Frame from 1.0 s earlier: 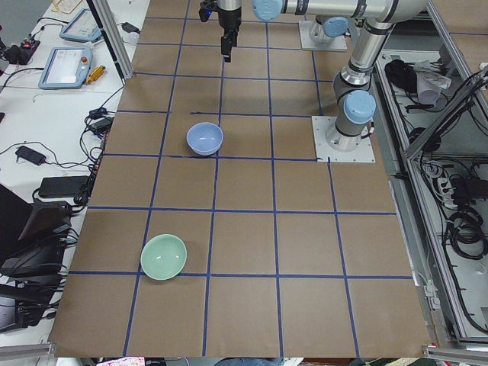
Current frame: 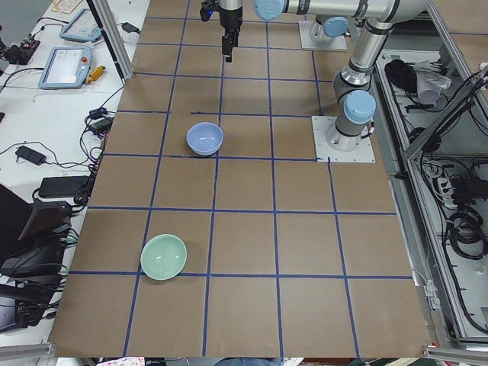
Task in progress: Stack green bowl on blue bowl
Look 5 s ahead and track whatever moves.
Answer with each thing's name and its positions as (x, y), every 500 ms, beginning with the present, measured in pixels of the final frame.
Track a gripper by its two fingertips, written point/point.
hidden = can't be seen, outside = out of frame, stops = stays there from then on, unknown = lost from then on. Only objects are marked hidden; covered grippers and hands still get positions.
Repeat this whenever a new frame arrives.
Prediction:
black robot gripper: (230, 63)/(227, 57) (227, 82)/(224, 76) (219, 115)/(218, 110) (207, 160)/(209, 156) (195, 205)/(200, 201) (187, 230)/(195, 226) (181, 248)/(191, 242) (176, 263)/(187, 255) (175, 261)/(187, 252) (176, 259)/(185, 252) (177, 256)/(183, 252)

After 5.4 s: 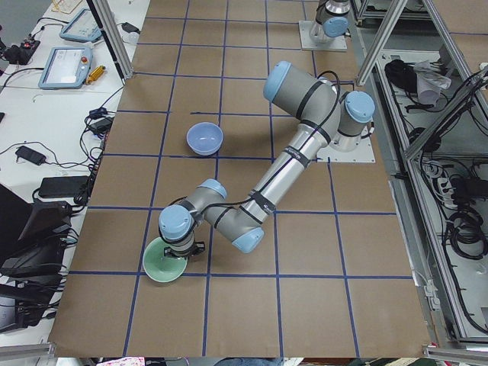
green bowl: (165, 259) (168, 226) (171, 192) (176, 159) (193, 128) (200, 125) (203, 132) (204, 136) stops
black robot gripper: (178, 255)/(181, 252) (182, 222)/(185, 219) (186, 190)/(189, 187) (192, 157)/(195, 155) (208, 127)/(211, 125) (214, 122)/(220, 120) (216, 126)/(225, 125) (217, 118)/(228, 116) (217, 94)/(228, 87) (217, 70)/(228, 58) (225, 59)/(229, 50)

